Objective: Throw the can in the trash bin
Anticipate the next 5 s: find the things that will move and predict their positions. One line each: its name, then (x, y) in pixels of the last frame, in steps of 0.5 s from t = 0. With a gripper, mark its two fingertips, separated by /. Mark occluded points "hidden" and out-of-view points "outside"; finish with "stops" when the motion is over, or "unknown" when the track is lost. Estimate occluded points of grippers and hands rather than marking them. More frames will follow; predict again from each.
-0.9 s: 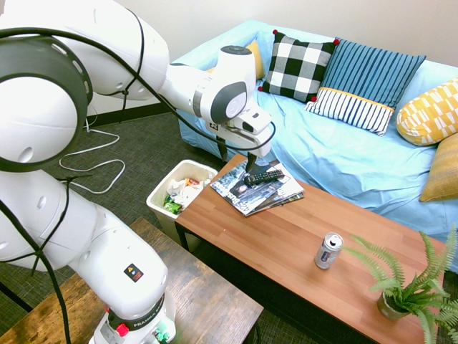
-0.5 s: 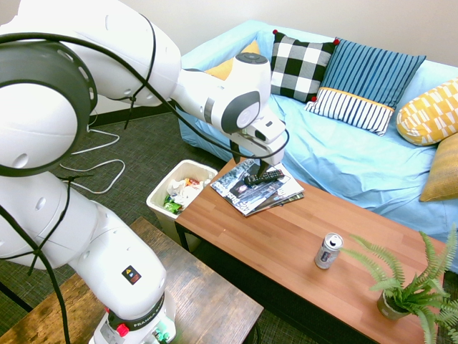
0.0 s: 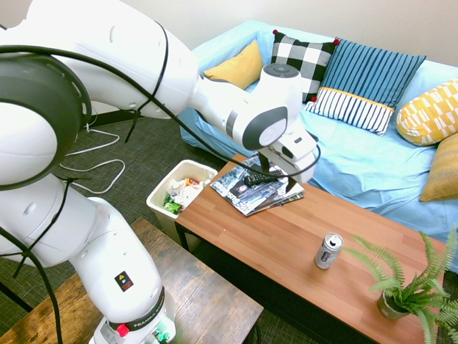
silver drink can: (328, 251) (328, 251) (328, 251) (328, 251) (328, 251) (328, 251) (328, 251) (329, 249) (313, 199) (258, 135) (199, 130)
gripper: (292, 193)/(273, 176) (324, 228)/(308, 207) (337, 243)/(322, 221) (338, 254)/(325, 231) (337, 257)/(326, 234) (335, 261)/(324, 239) (335, 261)/(324, 239) (332, 256)/(325, 241) (325, 195)/(317, 187) (233, 111)/(225, 107) (183, 119)/(175, 117)

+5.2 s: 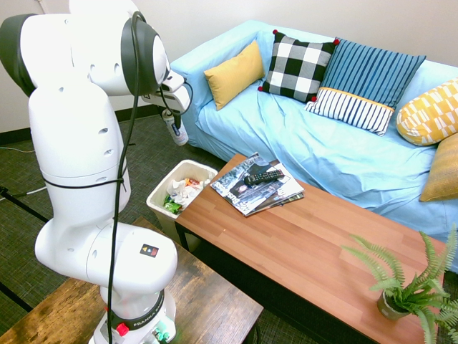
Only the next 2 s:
silver drink can: (175, 128) (179, 149) (182, 171) (181, 182) (184, 187)
gripper: (179, 124)/(171, 122) (182, 147)/(174, 144) (187, 169)/(180, 167) (184, 179)/(177, 177) (186, 181)/(176, 178)

